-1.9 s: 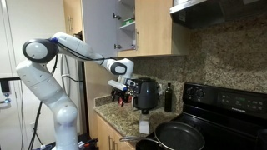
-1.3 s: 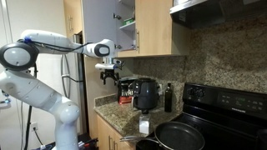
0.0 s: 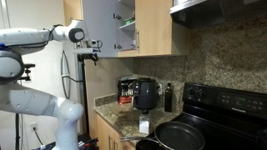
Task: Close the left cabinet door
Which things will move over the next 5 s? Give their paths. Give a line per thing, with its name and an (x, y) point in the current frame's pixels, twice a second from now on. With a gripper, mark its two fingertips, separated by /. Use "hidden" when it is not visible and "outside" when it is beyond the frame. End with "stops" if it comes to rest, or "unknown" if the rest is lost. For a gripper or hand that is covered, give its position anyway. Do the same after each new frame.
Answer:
gripper: (96, 65)/(85, 66) (83, 48)/(73, 48) (84, 54)/(74, 53) (85, 49)/(76, 48) (86, 45)/(77, 44) (87, 42)/(78, 41) (86, 45)/(78, 44) (87, 44)/(78, 44) (87, 43)/(78, 43) (87, 39)/(78, 39) (83, 46)/(74, 45)

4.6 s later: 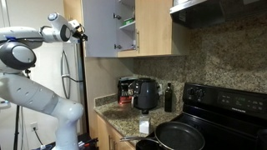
gripper: (87, 39)/(78, 39) (81, 47)/(72, 46) (79, 51)/(70, 49) (82, 45)/(73, 44) (84, 37)/(75, 37) (78, 45)/(69, 43) (70, 48)/(59, 44) (72, 47)/(63, 44) (92, 37)/(84, 35) (88, 35)/(80, 34) (92, 40)/(84, 39)

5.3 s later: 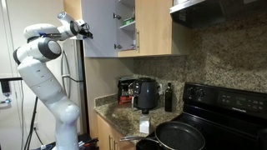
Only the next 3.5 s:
wooden cabinet door: (100, 27) (101, 27) (112, 27) (118, 28) (121, 28) (122, 28) (124, 28) (125, 28)
gripper: (92, 38)/(85, 37) (93, 32)/(87, 33) (113, 24)/(108, 26) (137, 33)/(133, 34) (125, 50)/(121, 46) (113, 52)/(110, 48) stops

